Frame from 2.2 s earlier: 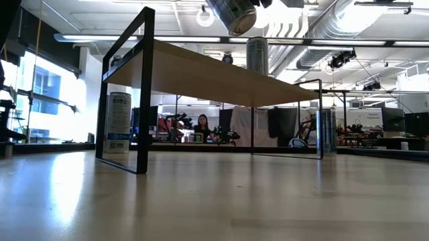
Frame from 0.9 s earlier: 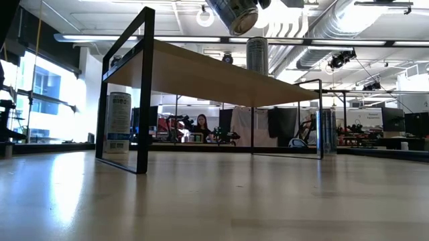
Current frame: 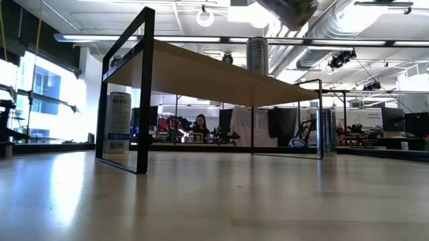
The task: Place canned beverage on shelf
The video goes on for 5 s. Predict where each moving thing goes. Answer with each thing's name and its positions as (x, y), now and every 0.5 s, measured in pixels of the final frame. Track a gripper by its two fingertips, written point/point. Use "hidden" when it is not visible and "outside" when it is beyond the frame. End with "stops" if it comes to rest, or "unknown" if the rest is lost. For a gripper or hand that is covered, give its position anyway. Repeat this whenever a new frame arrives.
tall silver beverage can: (282, 1) (320, 0) (323, 0) (325, 0) (326, 0) hidden (305, 3) (296, 18) (288, 33) (292, 35) (286, 50)
robot's right gripper: outside/(262, 2) outside/(297, 0) outside outside outside outside outside (280, 9)/(291, 20) (273, 29)/(286, 37) (277, 30)/(289, 39) (271, 46)/(283, 54)

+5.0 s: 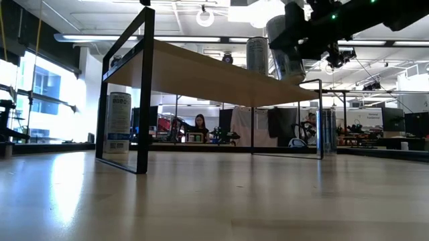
tall silver beverage can: (286, 50) (286, 45) (280, 50) (278, 52) (285, 48) stops
robot's right gripper: (271, 46)/(283, 54) (270, 41)/(282, 50) (265, 46)/(275, 55) (262, 50)/(275, 61) (261, 55)/(274, 65) (261, 56)/(275, 66) (259, 54)/(277, 67) (263, 41)/(279, 55) (278, 31)/(290, 48) (292, 25)/(299, 43) (315, 30)/(317, 54)

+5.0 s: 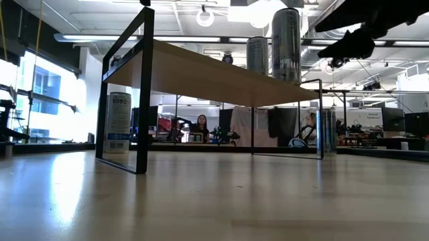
tall silver beverage can: (286, 47) (286, 47) (286, 47) (286, 47) (286, 47) (286, 47) (286, 47) (286, 47) (284, 50) (282, 52) (281, 54)
robot's right gripper: (315, 30)/(317, 54) (326, 11)/(327, 56) (321, 8)/(329, 56) (314, 32)/(314, 37) (307, 17)/(307, 17) (295, 37)/(295, 37) (292, 45)/(292, 45) (290, 50)/(290, 50) (288, 53)/(288, 53) (282, 52)/(282, 52) (277, 54)/(277, 54)

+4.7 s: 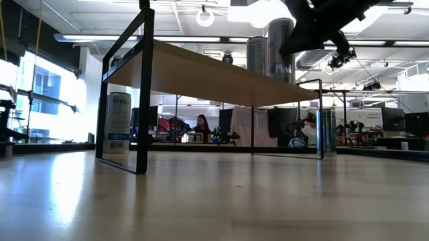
robot's right gripper: (280, 53)/(280, 53) (273, 54)/(273, 54) (269, 56)/(269, 56) (269, 46)/(269, 46) (284, 59)/(284, 59) (281, 62)/(281, 62) (280, 66)/(280, 66) (282, 69)/(282, 69) (291, 67)/(291, 67) (286, 67)/(286, 67) (287, 64)/(287, 64)

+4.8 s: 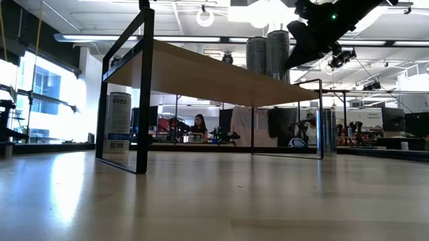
robot's left gripper: outside outside outside outside outside outside outside outside (130, 53)/(145, 50) (129, 72)/(144, 72) (127, 73)/(144, 73)
robot's right gripper: (285, 67)/(285, 67) (301, 32)/(301, 32) outside outside outside outside outside outside outside/(286, 0) stops

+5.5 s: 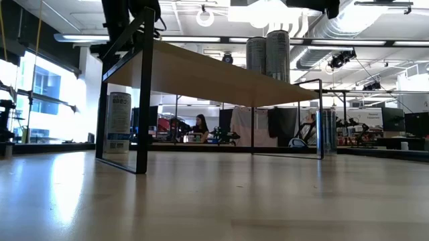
white can with blue lettering: (119, 123) (119, 123) (119, 123) (119, 123) (119, 123) (119, 123) (120, 123) (122, 123) (125, 120) (133, 106) (139, 96)
robot's left gripper: (120, 74)/(139, 75) (118, 76)/(141, 76) (120, 88)/(142, 90) (123, 89)/(140, 93) (119, 94)/(130, 98) (119, 95)/(127, 98) (116, 96)/(125, 96) (117, 96)/(127, 95) (119, 95)/(125, 95) (119, 95)/(126, 95) (139, 58)/(146, 55)

